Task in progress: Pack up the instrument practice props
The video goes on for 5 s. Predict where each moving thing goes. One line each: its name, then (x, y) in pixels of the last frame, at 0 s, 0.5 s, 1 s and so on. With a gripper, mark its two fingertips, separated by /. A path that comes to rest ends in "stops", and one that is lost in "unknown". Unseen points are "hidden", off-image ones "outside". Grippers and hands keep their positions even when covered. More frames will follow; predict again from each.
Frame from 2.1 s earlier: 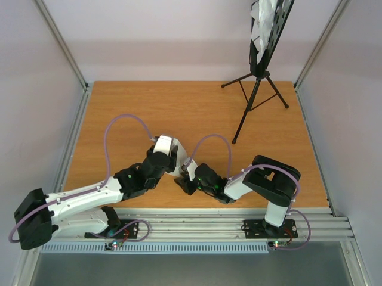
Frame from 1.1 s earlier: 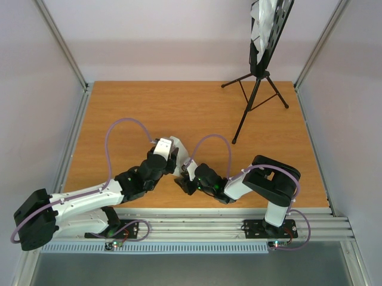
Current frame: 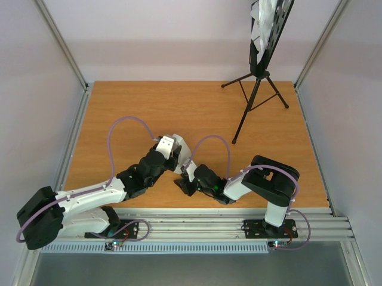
robot's left gripper: (170, 142)/(181, 147) (170, 142)/(181, 147) (169, 143)/(180, 147) (170, 142)/(180, 146) (169, 142)/(180, 146) (168, 142)/(182, 147) (167, 142)/(184, 149) (165, 141)/(186, 150) (152, 131)/(175, 141) (134, 120)/(155, 121) (115, 123)/(139, 125)
robot's right gripper: (174, 181)/(180, 174) (174, 181)/(180, 174) (174, 181)/(180, 174) (174, 181)/(180, 174) (175, 180)/(182, 173) (178, 179)/(186, 171) (179, 177)/(186, 170) (180, 178)/(194, 164) (186, 167)/(201, 151) (177, 146)/(194, 130) (169, 141)/(183, 126)

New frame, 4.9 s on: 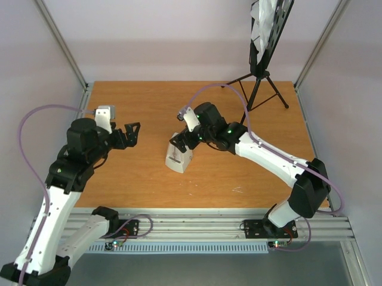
white metronome: (178, 153) (178, 153) (178, 153) (178, 153) (178, 153) (178, 153) (178, 153) (181, 154) (186, 155) (190, 156) (190, 156)
robot's left gripper: (117, 123)/(141, 124) (116, 127)/(140, 129) (116, 127)/(140, 129) (116, 128)/(140, 129) (121, 129)/(144, 132) (149, 155)/(163, 155) (160, 152)/(171, 153) (168, 154)/(179, 158) (177, 161)/(189, 169) (181, 164)/(195, 173) (169, 167)/(186, 176)
robot's right gripper: (170, 141)/(184, 126) (168, 143)/(178, 131) (170, 142)/(177, 133) (170, 141)/(176, 133) (171, 145)/(183, 128) (199, 159)/(211, 152) (194, 160)/(204, 157) (191, 153)/(200, 151) (194, 145)/(203, 143) (202, 139)/(212, 137) (211, 140)/(223, 138)

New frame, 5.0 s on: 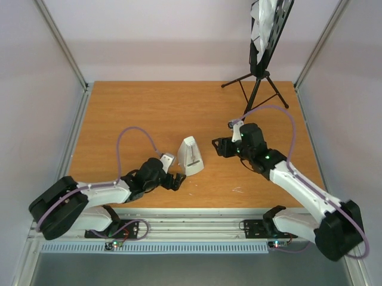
white metronome: (190, 156) (190, 156) (191, 156) (192, 155) (193, 155) (192, 154) (191, 154) (191, 154) (191, 153) (189, 151) (180, 145)
robot's left gripper: (169, 167)/(186, 177) (176, 163)/(191, 174) (178, 164)/(192, 175) (182, 162)/(196, 174) (182, 162)/(194, 171) (183, 163)/(192, 169) (178, 161)/(194, 172) (160, 129)/(182, 135) (139, 121)/(162, 128) (134, 127)/(158, 136) (135, 128)/(158, 138)
robot's right gripper: (212, 140)/(225, 137) (220, 142)/(236, 137) (220, 144)/(236, 139) (220, 145)/(236, 140) (216, 146)/(232, 141) (187, 153)/(205, 143) (186, 148)/(206, 137) (199, 161)/(218, 150) (187, 168)/(205, 157) (184, 160)/(202, 149) (176, 156)/(191, 143)

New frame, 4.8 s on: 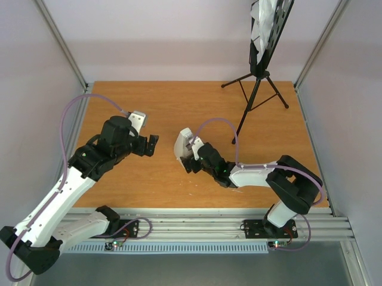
white metronome: (185, 147) (169, 141) (146, 143) (127, 144) hidden hidden (121, 147) stops
robot's left gripper: (135, 128)/(158, 137) (134, 128)/(157, 138) (128, 127)/(153, 135) (125, 126)/(150, 135) (122, 127)/(148, 135) (137, 129)/(159, 141) (126, 126)/(150, 135) stops
robot's right gripper: (180, 157)/(196, 144) (163, 152)/(177, 138) (136, 152)/(147, 136) (114, 155)/(125, 139) (120, 163)/(130, 145) (157, 169)/(171, 151) (235, 120)/(256, 119) (256, 84)/(276, 87) (256, 58)/(273, 58) (260, 46)/(270, 43) (262, 47)/(266, 46)

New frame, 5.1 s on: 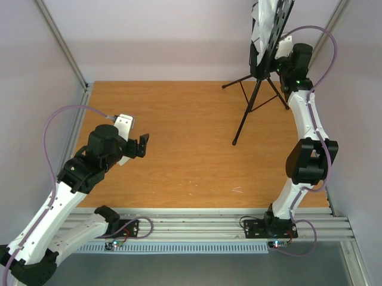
black tripod music stand: (263, 63) (269, 70) (257, 71) (246, 71) (239, 74) (242, 79) (242, 79) (242, 79) (242, 79) (242, 79) (238, 76)
sheet music page: (266, 26) (275, 34) (257, 38) (240, 41) (230, 46) (233, 53) (233, 53) (233, 53) (233, 53) (233, 53) (229, 50)
sheet music page: (257, 21) (262, 29) (237, 27) (212, 26) (196, 27) (198, 31) (198, 31) (198, 31) (198, 31) (198, 31) (192, 31)
robot's right gripper: (262, 48)/(267, 47) (265, 62)/(269, 61) (238, 74)/(241, 71) (217, 82)/(219, 78) (218, 87)/(220, 84) (218, 102)/(224, 94) (227, 115)/(240, 105) (231, 142)/(244, 137) (223, 148)/(236, 145) (222, 133)/(228, 131) (220, 128)/(223, 127)

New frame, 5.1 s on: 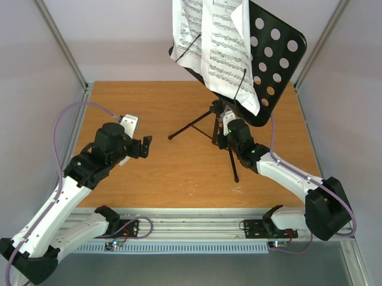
black tripod music stand: (237, 75) (227, 70) (224, 67) (221, 64) stops
sheet music page: (228, 49) (220, 45) (218, 43) (216, 41) (215, 41) (215, 41) (215, 41) (215, 41) (218, 41) (223, 41) (226, 41)
sheet music page: (190, 30) (179, 30) (176, 29) (173, 29) stops
robot's left gripper: (127, 129)/(151, 137) (127, 129)/(151, 137) (127, 129)/(151, 137) (126, 129)/(150, 138) (132, 116)/(156, 127) (131, 123)/(155, 132) (130, 124)/(154, 133) (130, 124)/(154, 133) (152, 128)/(169, 137) (200, 101)/(214, 110) (218, 83)/(228, 90)
robot's right gripper: (218, 127)/(220, 126) (207, 120)/(209, 118) (202, 125)/(211, 116) (214, 143)/(229, 132) (247, 142)/(270, 135) (245, 107)/(266, 96) (247, 99)/(259, 84) (228, 68)/(243, 56) (236, 55)/(242, 51) (246, 53)/(246, 53) (249, 54)/(249, 54)

